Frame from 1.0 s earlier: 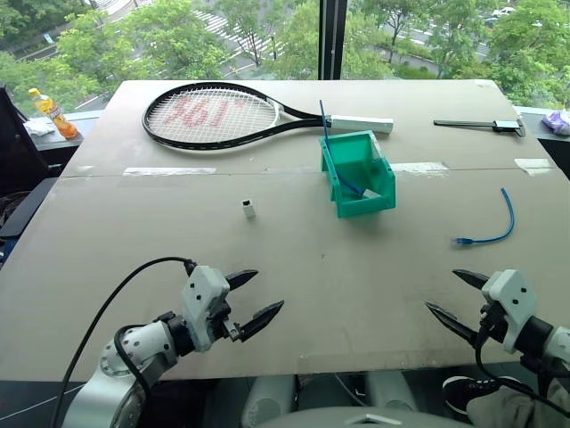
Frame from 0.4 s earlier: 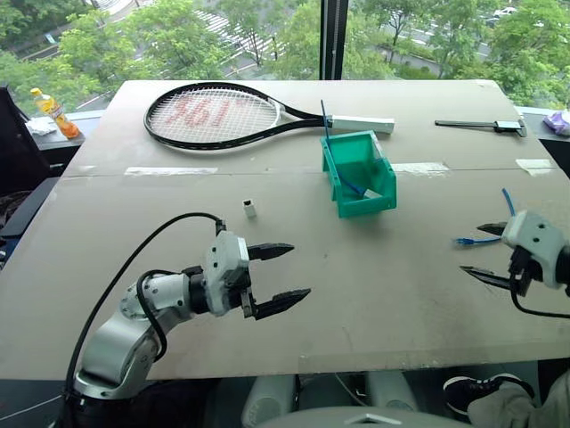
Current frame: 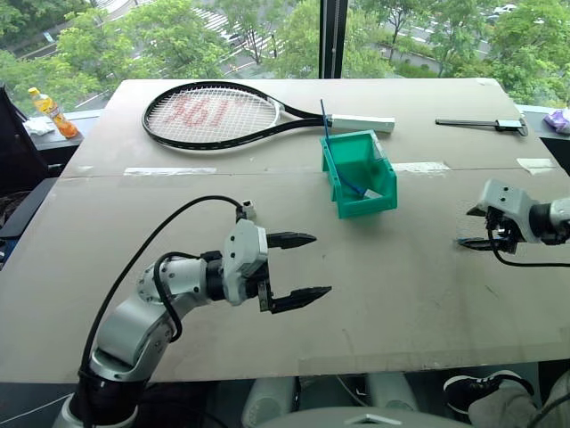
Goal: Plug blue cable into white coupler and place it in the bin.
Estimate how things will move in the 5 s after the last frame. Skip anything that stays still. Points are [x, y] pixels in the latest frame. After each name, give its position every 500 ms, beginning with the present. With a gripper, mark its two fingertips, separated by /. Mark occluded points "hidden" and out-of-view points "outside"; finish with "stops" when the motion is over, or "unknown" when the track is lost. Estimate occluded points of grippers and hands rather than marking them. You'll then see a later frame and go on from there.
short blue ethernet cable: [504, 229] [495, 225] [384, 253] [385, 249] [385, 249] [391, 251] [408, 229] [423, 199] [428, 189] [422, 191] [417, 195]
left gripper: [317, 238]/[332, 287] [313, 230]/[331, 276] [273, 243]/[294, 283] [290, 235]/[304, 275] [328, 234]/[336, 275] [340, 263]/[343, 270] [353, 246]/[356, 254] [365, 219]/[367, 227] [332, 201]/[343, 224] [276, 193]/[295, 222] [263, 200]/[275, 219]
right gripper: [466, 213]/[458, 243] [452, 232]/[451, 240] [341, 260]/[339, 268] [359, 226]/[359, 269] [419, 248]/[400, 290] [433, 259]/[404, 298] [406, 239]/[387, 262] [374, 213]/[370, 223] [366, 207]/[365, 213] [362, 211]/[360, 216] [359, 216]/[358, 222]

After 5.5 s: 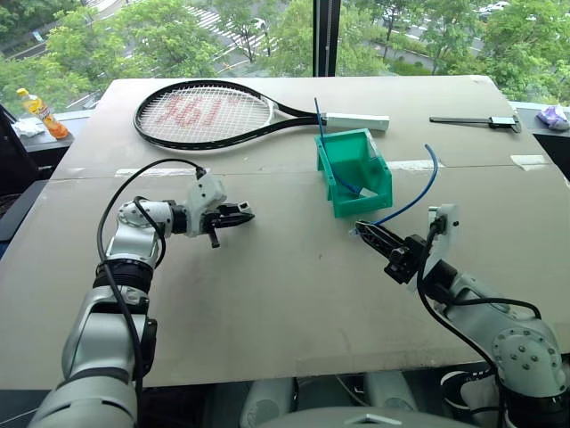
short blue ethernet cable: [411, 200] [416, 177] [322, 169] [307, 185] [299, 195] [289, 201] [285, 184] [298, 103] [322, 98] [346, 117] [366, 132]
small white coupler: [245, 211] [307, 223] [322, 250] [321, 250] [321, 250] [321, 250] [324, 235] [343, 164] [353, 156] [355, 169] [357, 178]
left gripper: [250, 208]/[255, 216] [313, 222]/[319, 230] [327, 249]/[330, 259] [326, 249]/[330, 258] [326, 249]/[330, 258] [326, 249]/[330, 259] [329, 233]/[333, 242] [350, 165]/[355, 172] [332, 167]/[341, 177] [289, 195]/[305, 212] [255, 217]/[277, 239]
right gripper: [357, 221]/[355, 227] [366, 217]/[361, 223] [325, 226]/[323, 234] [317, 236]/[318, 244] [316, 238]/[318, 246] [319, 234]/[319, 246] [346, 213]/[335, 239] [432, 202]/[394, 230] [459, 209]/[418, 234] [456, 216]/[421, 246] [453, 221]/[423, 255]

